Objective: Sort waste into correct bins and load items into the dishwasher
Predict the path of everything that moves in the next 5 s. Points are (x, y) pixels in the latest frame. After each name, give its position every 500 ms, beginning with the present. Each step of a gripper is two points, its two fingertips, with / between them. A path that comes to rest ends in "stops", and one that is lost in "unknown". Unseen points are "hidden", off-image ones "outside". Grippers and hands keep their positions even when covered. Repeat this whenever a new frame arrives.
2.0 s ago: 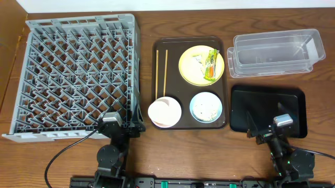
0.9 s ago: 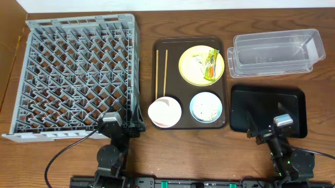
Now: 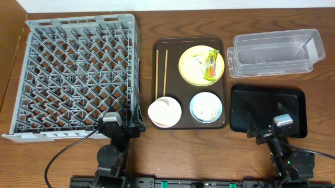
left gripper: (103, 108)/(138, 105) (103, 108)/(138, 105) (103, 108)/(138, 105) (103, 108)/(138, 105) (103, 108)/(138, 105) (104, 108)/(139, 105) (103, 105)/(139, 102) (97, 99)/(138, 96) stops
right gripper: (248, 112)/(279, 103) (248, 112)/(279, 103) (248, 112)/(279, 103) (248, 112)/(279, 103) (248, 113)/(278, 103) (245, 114)/(275, 103) (244, 102)/(273, 91) (245, 70)/(272, 62) (211, 62)/(225, 53) (196, 64)/(204, 56) (206, 57)/(212, 52)

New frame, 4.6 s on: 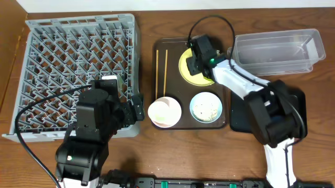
yellow-green snack wrapper: (211, 65) (211, 65) (211, 65) (211, 65) (216, 64) (239, 56) (253, 52) stops
light blue bowl: (206, 107) (206, 107) (206, 107) (206, 107) (206, 107) (206, 107) (206, 107) (206, 107) (206, 107) (214, 99) (221, 92)
rice and food scraps: (206, 109) (206, 109) (206, 109) (206, 109) (206, 109) (206, 109) (206, 109) (206, 109) (206, 109) (214, 101) (222, 94)
right gripper: (195, 64)/(202, 57) (209, 55)/(215, 50) (215, 53)/(221, 49) (210, 61)/(217, 57) (210, 65)/(219, 62) (235, 57)/(242, 54) (240, 61)/(246, 58) (213, 83)/(222, 79) (186, 105)/(198, 100) (197, 98)/(206, 95) (208, 92)/(214, 89)

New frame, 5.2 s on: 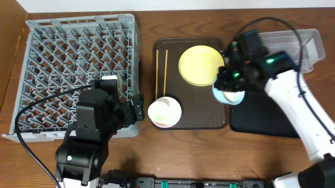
light blue bowl: (228, 89) (240, 93) (243, 88) (244, 92) (237, 95) (227, 96) (216, 97) (207, 98) stops
rice and food scraps: (230, 92) (252, 109) (252, 109) (251, 109) stops
white cup: (160, 112) (160, 112) (160, 112) (160, 112) (160, 112) (160, 112) (160, 112) (160, 112) (161, 111) (162, 111) (172, 91)
left gripper: (97, 99)/(140, 96) (97, 99)/(140, 96) (97, 99)/(140, 96) (97, 99)/(140, 96) (97, 99)/(140, 96) (97, 99)/(140, 96) (97, 99)/(140, 96) (97, 99)/(140, 96) (101, 97)/(141, 97) (110, 94)/(144, 96) (142, 89)/(154, 87)
right gripper: (217, 86)/(222, 84) (237, 89)/(240, 85) (244, 86)/(248, 83) (245, 89)/(248, 85) (236, 94)/(240, 90) (222, 100)/(226, 97) (208, 107)/(213, 103) (198, 109)/(204, 104) (181, 110)/(187, 109) (167, 110)/(172, 113) (180, 85)/(183, 83)

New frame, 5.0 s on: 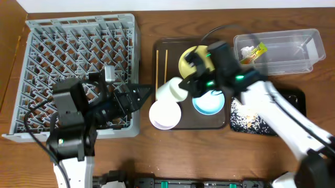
white cup: (172, 91) (173, 96) (173, 94) (171, 91) hidden hidden hidden (76, 120) stops
left gripper: (142, 89)/(154, 87) (156, 92)/(160, 89) (166, 96)/(165, 93) (171, 96)/(166, 94) (142, 99)/(135, 95) (104, 110)/(94, 101) (92, 116)/(85, 105) (85, 118)/(85, 107) (102, 104)/(123, 100) (116, 93)/(154, 95) (116, 92)/(154, 94)
right gripper: (180, 85)/(183, 83) (182, 81)/(185, 78) (183, 81)/(182, 75) (184, 80)/(183, 71) (182, 87)/(188, 85) (179, 102)/(189, 110) (181, 101)/(190, 111) (184, 99)/(193, 109) (191, 91)/(205, 96) (198, 85)/(215, 86) (249, 77)/(279, 76)

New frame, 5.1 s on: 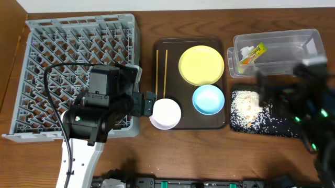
wooden chopstick: (165, 74) (165, 74) (165, 74) (165, 74) (165, 74) (165, 74) (167, 74) (157, 73) (137, 73) hidden hidden
left gripper: (116, 92)/(154, 94) (116, 92)/(154, 94) (116, 92)/(154, 94) (116, 92)/(154, 94) (126, 88)/(158, 89) (151, 77)/(168, 78) (164, 74)/(171, 74) (155, 73)/(160, 73) (135, 74)/(139, 72) (132, 75)/(135, 73) (132, 79)/(136, 77)
right gripper: (260, 76)/(293, 73) (264, 95)/(298, 94) (265, 106)/(298, 106) (262, 106)/(294, 106) stops

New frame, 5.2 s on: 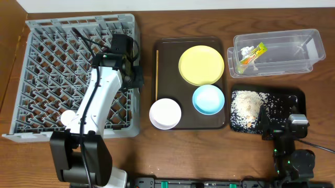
wooden chopstick: (157, 75) (157, 75) (157, 75) (157, 75) (157, 75) (157, 75) (157, 75) (157, 75) (157, 75) (156, 75) (149, 73)
left gripper: (132, 80)/(136, 79) (132, 82)/(136, 81) (131, 86)/(135, 85) (128, 92)/(132, 91) (126, 95)/(131, 95) (124, 96)/(132, 96) (122, 96)/(131, 96) (118, 96)/(131, 97) (136, 83)/(146, 83) (153, 71)/(160, 71) (146, 69)/(152, 69)

